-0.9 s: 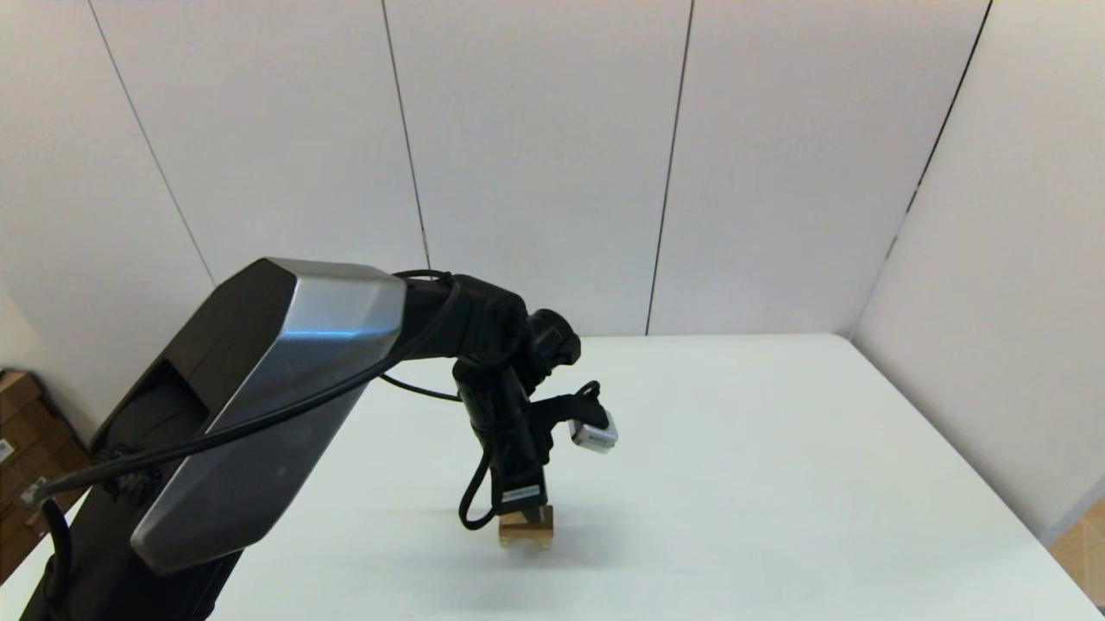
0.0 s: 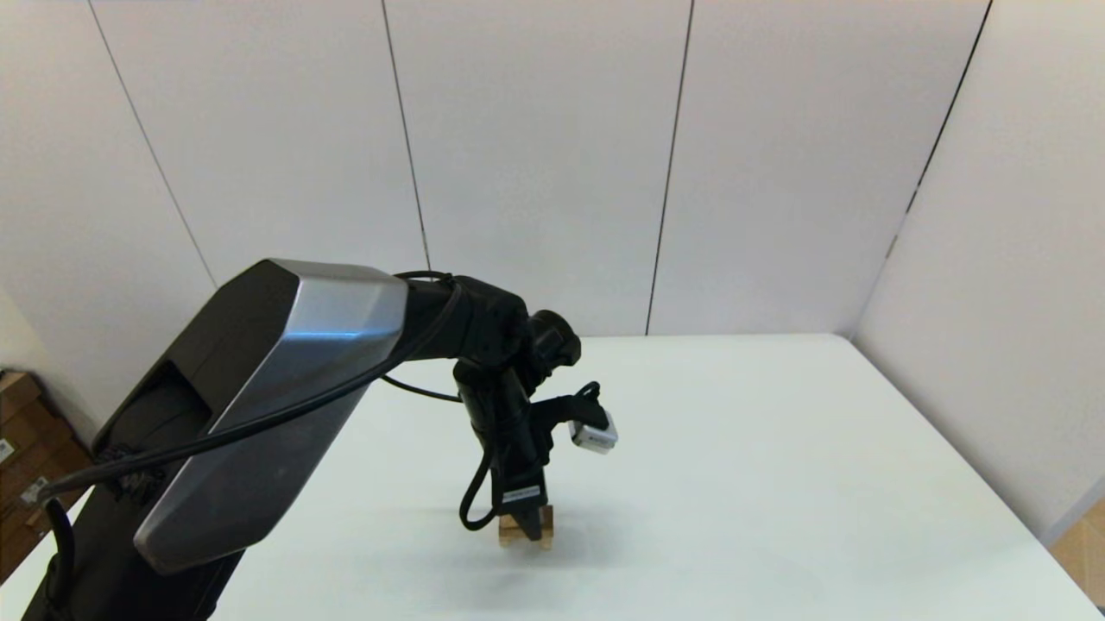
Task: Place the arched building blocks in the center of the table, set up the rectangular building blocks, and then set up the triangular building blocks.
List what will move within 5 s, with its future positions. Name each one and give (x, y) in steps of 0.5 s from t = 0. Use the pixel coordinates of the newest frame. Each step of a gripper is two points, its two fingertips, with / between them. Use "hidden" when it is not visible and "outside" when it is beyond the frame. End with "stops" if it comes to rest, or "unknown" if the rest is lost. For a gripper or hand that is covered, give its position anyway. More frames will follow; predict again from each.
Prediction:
robot's left gripper: (529, 489)/(534, 534) (524, 469)/(534, 530) (480, 425)/(500, 484) (369, 417)/(410, 473) (178, 474)/(252, 542) outside outside outside outside outside outside

